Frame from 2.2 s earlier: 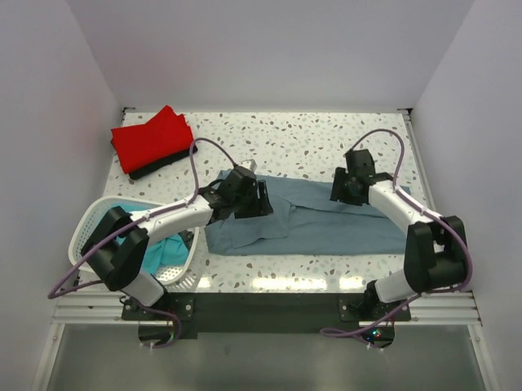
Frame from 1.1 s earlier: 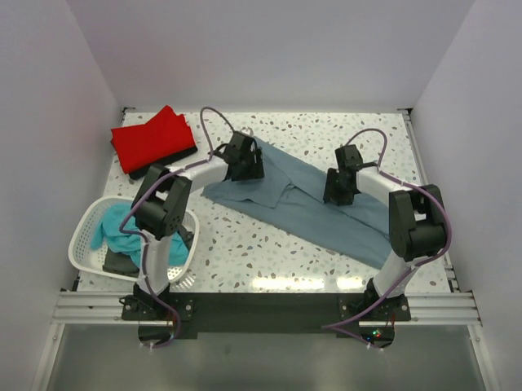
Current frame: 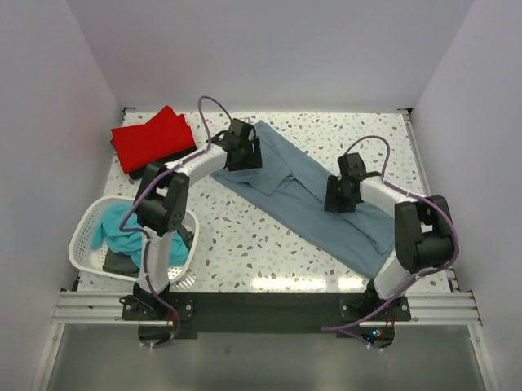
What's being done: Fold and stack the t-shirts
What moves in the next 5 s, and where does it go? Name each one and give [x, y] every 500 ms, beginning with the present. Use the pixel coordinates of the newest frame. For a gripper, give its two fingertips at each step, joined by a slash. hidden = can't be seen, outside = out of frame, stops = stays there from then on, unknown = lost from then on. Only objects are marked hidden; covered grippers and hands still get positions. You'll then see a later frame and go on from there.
grey-blue t-shirt: [309, 200] [308, 200] [307, 199] [305, 197] [304, 197] [302, 198] [295, 197] [285, 194] [280, 194] stops
robot's left gripper: [243, 168]/[261, 166] [244, 164]/[260, 160] [250, 148]/[265, 145] [249, 144]/[265, 140] [255, 153]/[272, 148] [257, 158]/[272, 152] [259, 148]/[274, 145] [263, 145]/[277, 143] [266, 144]/[280, 142] [265, 140]/[281, 140] [242, 206]/[261, 209]
robot's right gripper: [325, 208]/[338, 211] [323, 210]/[335, 213] [315, 213]/[327, 215] [318, 205]/[330, 207] [322, 223]/[335, 224] [319, 225]/[332, 227] [299, 228]/[310, 229] [273, 230]/[285, 230] [264, 230]/[275, 229] [284, 230]/[298, 229] [311, 264]/[324, 263]

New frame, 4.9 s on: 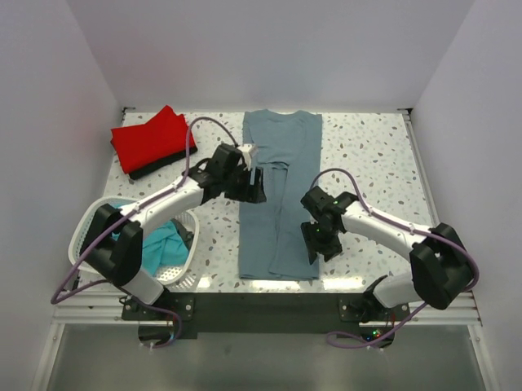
grey-blue t-shirt: [280, 195] [280, 195] [280, 195] [280, 195] [280, 195] [280, 194] [280, 187] [281, 177] [281, 171] [281, 167] [281, 165]
robot's left gripper: [246, 196]/[265, 199] [234, 243]/[252, 245] [233, 258]/[250, 259] [236, 270]/[250, 272] [241, 275]/[245, 276] [244, 275]/[244, 275] [250, 251]/[250, 251] [246, 227]/[247, 227] [248, 204]/[248, 204] [245, 187]/[245, 187] [244, 182]/[246, 182]
robot's right gripper: [311, 262]/[324, 260] [306, 272]/[318, 271] [308, 276]/[317, 275] [313, 277]/[314, 276] [313, 277]/[314, 276] [313, 276]/[313, 276] [310, 252]/[310, 252] [308, 223]/[308, 223] [309, 198]/[309, 198] [309, 182]/[309, 182] [310, 180]/[310, 180]

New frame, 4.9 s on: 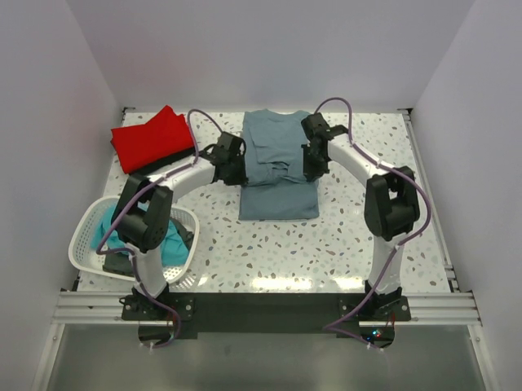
grey-blue t-shirt: [281, 165] [281, 165] [281, 165] [281, 165] [281, 165] [281, 165] [281, 165] [282, 167] [282, 170] [283, 182] [286, 192]
robot's left gripper: [245, 183]/[246, 183] [232, 178]/[251, 176] [226, 195]/[245, 192] [228, 210]/[246, 207] [229, 214]/[247, 211] [233, 214]/[248, 211] [242, 215]/[247, 215] [246, 215]/[246, 215] [242, 205]/[242, 205] [238, 212]/[238, 212] [244, 209]/[244, 209]
robot's right gripper: [310, 179]/[310, 179] [303, 172]/[318, 172] [312, 196]/[326, 197] [315, 213]/[326, 214] [312, 214]/[323, 215] [312, 216]/[322, 217] [314, 216]/[314, 216] [315, 219]/[316, 219] [322, 212]/[323, 212] [330, 215]/[330, 215] [333, 200]/[334, 200]

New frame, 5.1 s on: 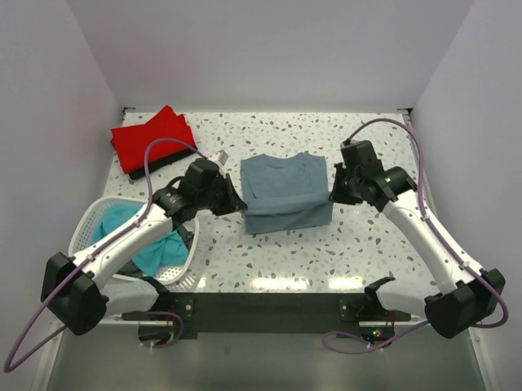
grey-blue t-shirt: [286, 193] [288, 191] [289, 185] [286, 171] [285, 171] [285, 171] [285, 171] [288, 171] [289, 172] [287, 177] [286, 184]
robot's left gripper: [245, 207]/[245, 207] [248, 189]/[248, 189] [248, 172]/[248, 172] [239, 157]/[248, 150] [230, 163]/[245, 154] [239, 182]/[253, 173] [241, 185]/[254, 174] [253, 186]/[266, 175] [261, 182]/[262, 181] [258, 186]/[259, 186] [256, 193]/[257, 193]
robot's right gripper: [332, 198]/[333, 198] [330, 176]/[330, 176] [322, 151]/[323, 152] [310, 135]/[317, 136] [305, 137]/[326, 140] [294, 164]/[313, 166] [291, 166]/[310, 168] [292, 175]/[310, 177] [287, 184]/[304, 186] [285, 184]/[303, 186] [274, 187]/[292, 187]

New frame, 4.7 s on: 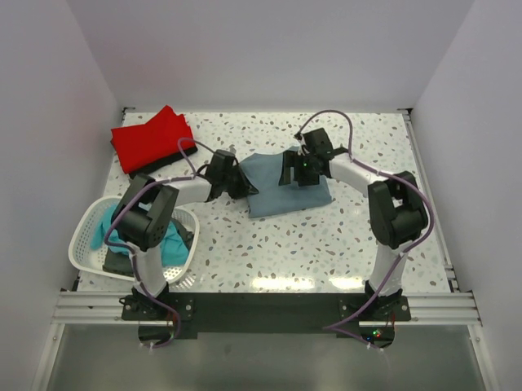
grey-blue t-shirt: [285, 182] [287, 186] [288, 188] [288, 189] [288, 189] [288, 189] [288, 189] [283, 187] [253, 168] [223, 150] [203, 140]
robot's left gripper: [256, 192]/[257, 192] [258, 192]/[259, 192] [254, 201]/[264, 196] [241, 205]/[256, 196] [233, 194]/[247, 183] [237, 181]/[250, 171] [248, 180]/[261, 171] [254, 178]/[254, 177] [226, 144]/[227, 144] [206, 128]/[207, 128] [187, 114]/[187, 114]
robot's right gripper: [280, 184]/[298, 184] [274, 186]/[292, 187] [275, 190]/[293, 191] [275, 190]/[293, 191] [275, 190]/[293, 191] [275, 190]/[293, 191] [275, 190]/[293, 191] [275, 190]/[293, 190] [278, 192]/[296, 192] [282, 197]/[300, 198] [283, 199]/[301, 199]

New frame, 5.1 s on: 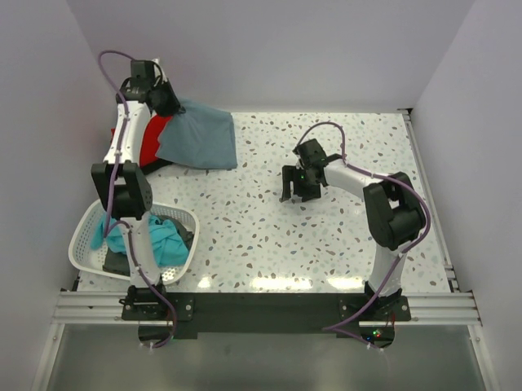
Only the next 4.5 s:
grey-blue t-shirt: [198, 138] [180, 130] [168, 122] [157, 116] [149, 113] [146, 115] [145, 121] [147, 128] stops
robot's left gripper: [183, 111]/[183, 111] [161, 105]/[162, 104] [144, 98]/[144, 97] [128, 93]/[129, 92] [118, 92]/[119, 92] [114, 95]/[115, 94] [110, 105]/[111, 105] [98, 135]/[114, 116] [124, 149]/[149, 137] [174, 188]/[203, 183]
robot's right gripper: [283, 200]/[302, 200] [284, 201]/[302, 201] [284, 202]/[302, 202] [284, 202]/[302, 203] [284, 202]/[302, 203] [283, 202]/[302, 203] [283, 203]/[302, 203] [287, 198]/[306, 199] [299, 189]/[319, 189] [309, 193]/[331, 193]

